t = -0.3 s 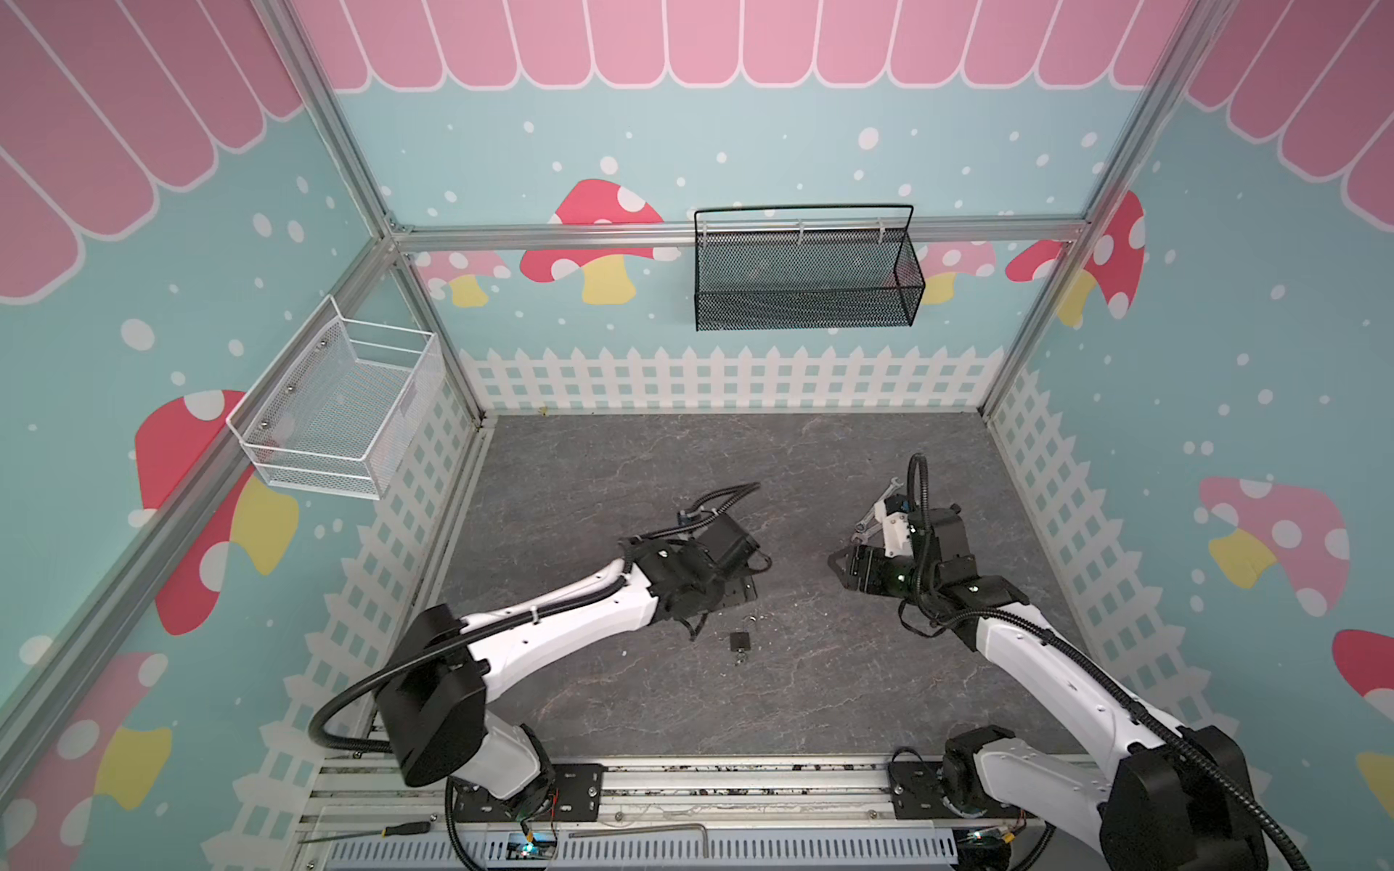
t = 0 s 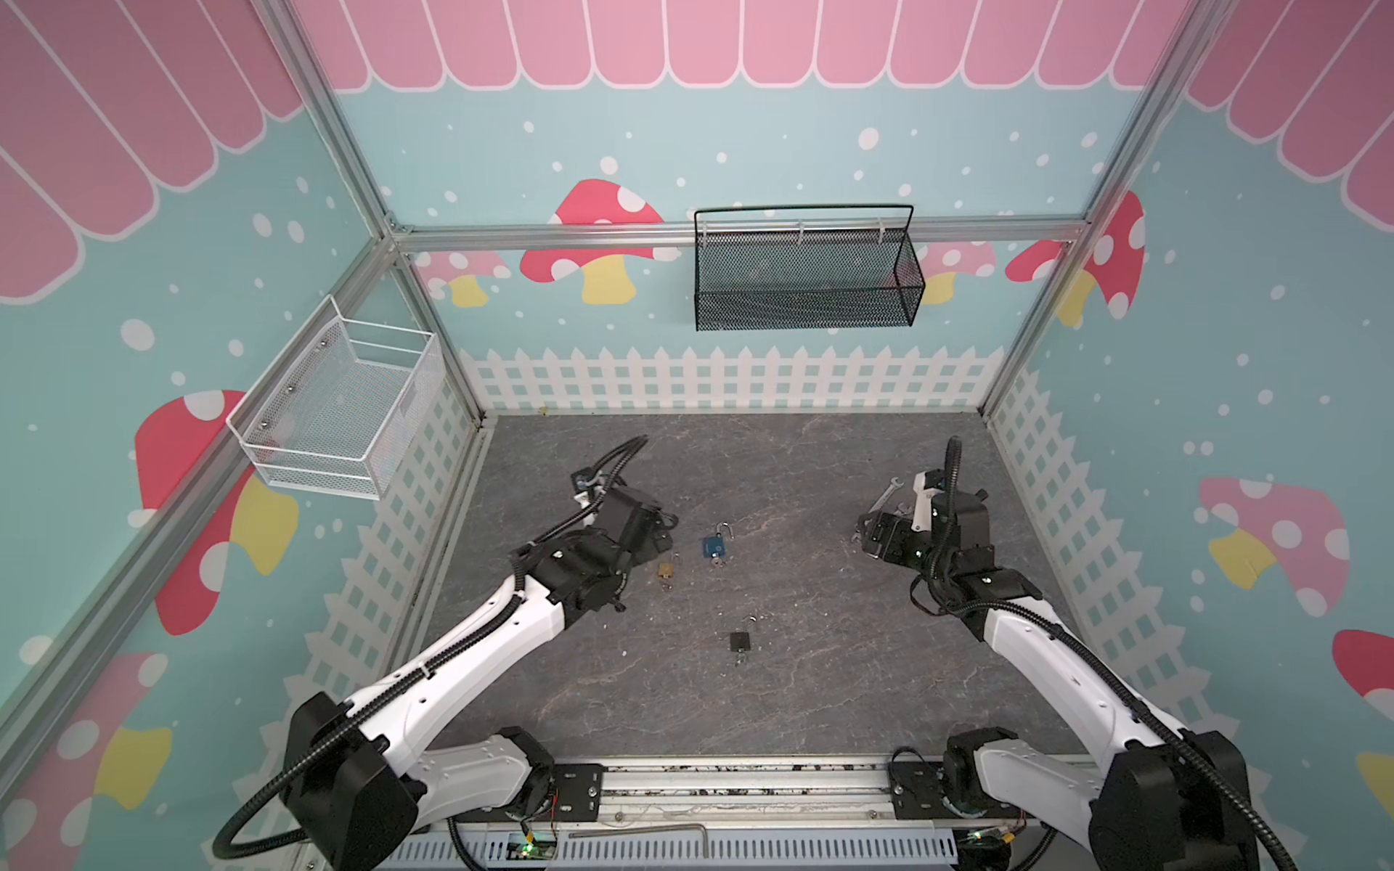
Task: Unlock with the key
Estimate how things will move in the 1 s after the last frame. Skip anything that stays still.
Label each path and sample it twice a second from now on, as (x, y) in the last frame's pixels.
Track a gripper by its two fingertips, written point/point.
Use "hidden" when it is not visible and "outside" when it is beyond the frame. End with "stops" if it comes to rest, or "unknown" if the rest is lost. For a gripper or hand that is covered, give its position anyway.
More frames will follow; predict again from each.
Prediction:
robot's left gripper: (600, 542)/(655, 520) (506, 543)/(560, 525) (532, 525)/(585, 518)
robot's right gripper: (865, 516)/(906, 533) (927, 504)/(978, 523) (902, 534)/(955, 536)

